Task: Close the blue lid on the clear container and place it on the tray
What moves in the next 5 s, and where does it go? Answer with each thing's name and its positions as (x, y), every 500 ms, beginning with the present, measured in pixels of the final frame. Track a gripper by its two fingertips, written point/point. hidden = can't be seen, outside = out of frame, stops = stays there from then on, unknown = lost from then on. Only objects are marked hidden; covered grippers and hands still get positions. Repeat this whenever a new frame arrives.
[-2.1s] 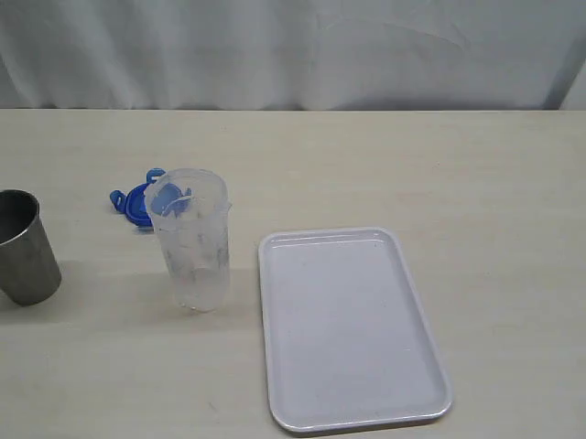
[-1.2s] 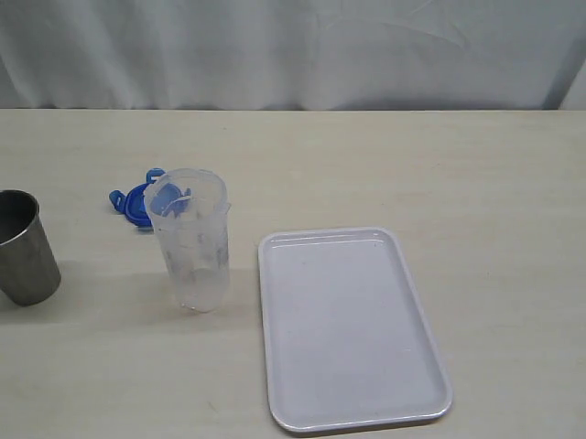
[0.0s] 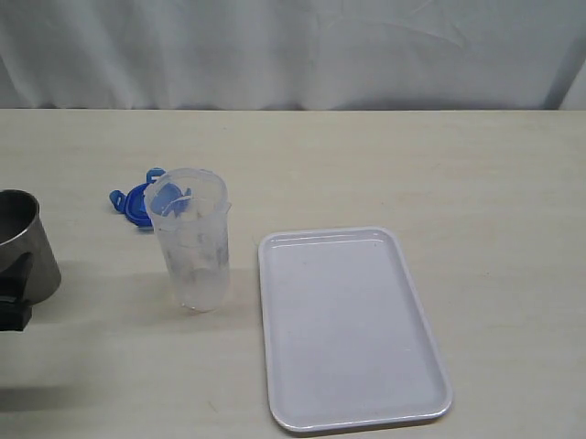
steel cup: (23, 247) (23, 247) (23, 247) (24, 243) (25, 238) (23, 238) (24, 237) (33, 234) (65, 191) (97, 148) (118, 126)
robot's left gripper: outside/(28, 257) outside/(50, 283) outside/(69, 257) outside/(76, 229) outside/(62, 236) outside/(60, 232) outside/(57, 228) (3, 227)/(73, 231) (29, 205)/(95, 213) (68, 136)/(130, 155) (96, 104)/(153, 141)

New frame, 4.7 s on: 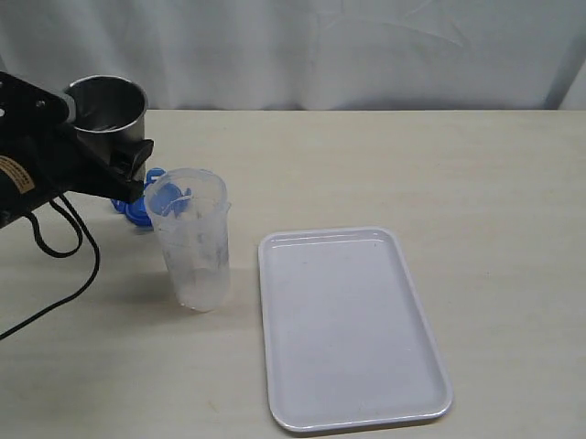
steel cup: (110, 131) (124, 123) (127, 125) (130, 126) (132, 126) (133, 126) (93, 105) (54, 84) (54, 73) (78, 66) (80, 69)
robot's left gripper: (90, 117)/(148, 145) (111, 100)/(164, 144) (115, 97)/(165, 149) (117, 95)/(162, 153) (119, 93)/(160, 155) (119, 93)/(160, 155) (113, 113)/(162, 159) (42, 95)/(103, 111) (31, 47)/(87, 50) (60, 54)/(109, 59) (59, 57)/(107, 64)

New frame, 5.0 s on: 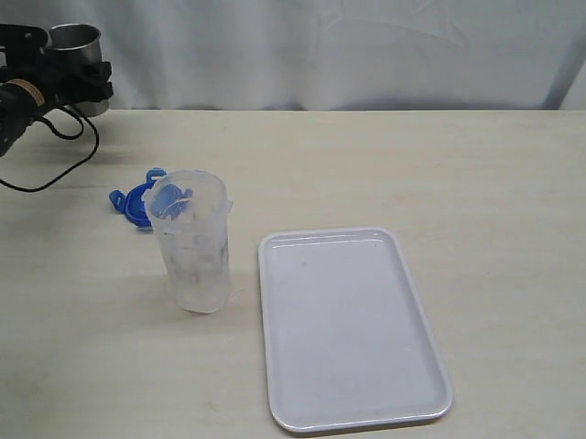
steel cup: (80, 69) (59, 95) (70, 116) stops
robot's left gripper: (59, 57)/(107, 64) (48, 79)/(87, 94) (63, 103)/(98, 117) (60, 97)/(100, 112) (65, 106)/(105, 129) (43, 126)/(73, 148) (41, 155)/(63, 152) outside outside/(20, 70) outside outside/(63, 148)

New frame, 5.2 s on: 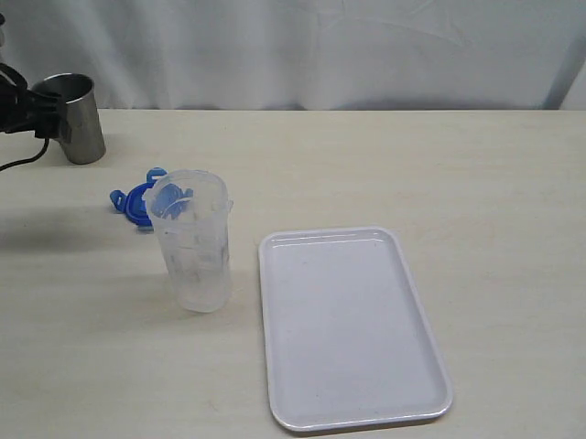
blue lid: (150, 200) (150, 200) (150, 200) (150, 200) (151, 200) (152, 200) (149, 200) (136, 188) (124, 146) (152, 98) (192, 86)
robot's left gripper: outside/(69, 135) (6, 135)/(56, 133) (63, 189)/(89, 185) (82, 206)/(119, 201) (101, 205)/(134, 201) (110, 205)/(127, 203) (118, 202)/(122, 202) (107, 178)/(112, 178) (95, 121)/(100, 123) (127, 63)/(130, 69) (166, 41)/(169, 48)

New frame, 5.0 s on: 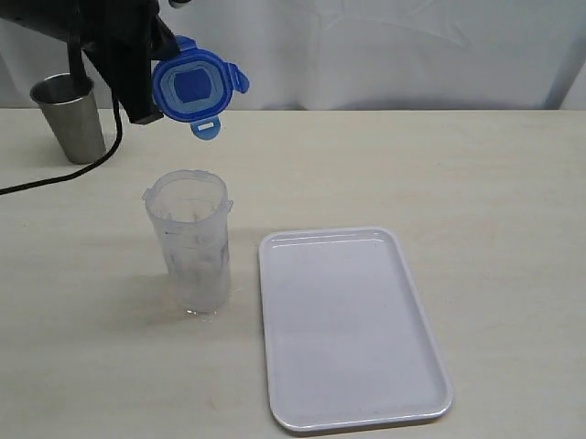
blue lid: (192, 86) (182, 92) (176, 101) (186, 123) (192, 134) (194, 142) (194, 153) (196, 165) (196, 173) (195, 181) (184, 173)
robot's left gripper: (166, 41)/(169, 48) (145, 73)/(147, 80) (153, 70)/(155, 78) (161, 83)/(162, 92) (166, 96)/(167, 105) (173, 110)/(175, 119) (175, 122)/(176, 130) (177, 136)/(178, 144) (177, 160)/(178, 168) (173, 185)/(174, 193) (167, 175)/(169, 183)

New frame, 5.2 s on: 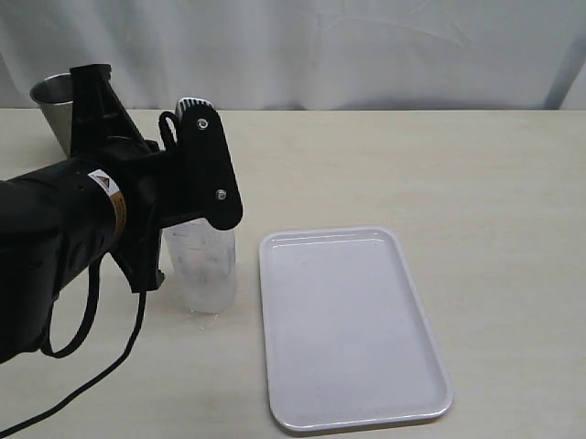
blue lid: (179, 167) (142, 123) (203, 119) (195, 117) (204, 117) (215, 119) (228, 123) (209, 149) (200, 174) (198, 178) (195, 178)
robot's left gripper: (157, 159)/(159, 167) (112, 100)/(116, 108) (177, 84)/(179, 92) (167, 78)/(169, 87) (178, 57)/(181, 65) (177, 79)/(178, 87) (207, 85)/(208, 93) (188, 129)/(189, 137) (181, 164)/(182, 171) (179, 193)/(180, 201) (179, 191)/(180, 199)

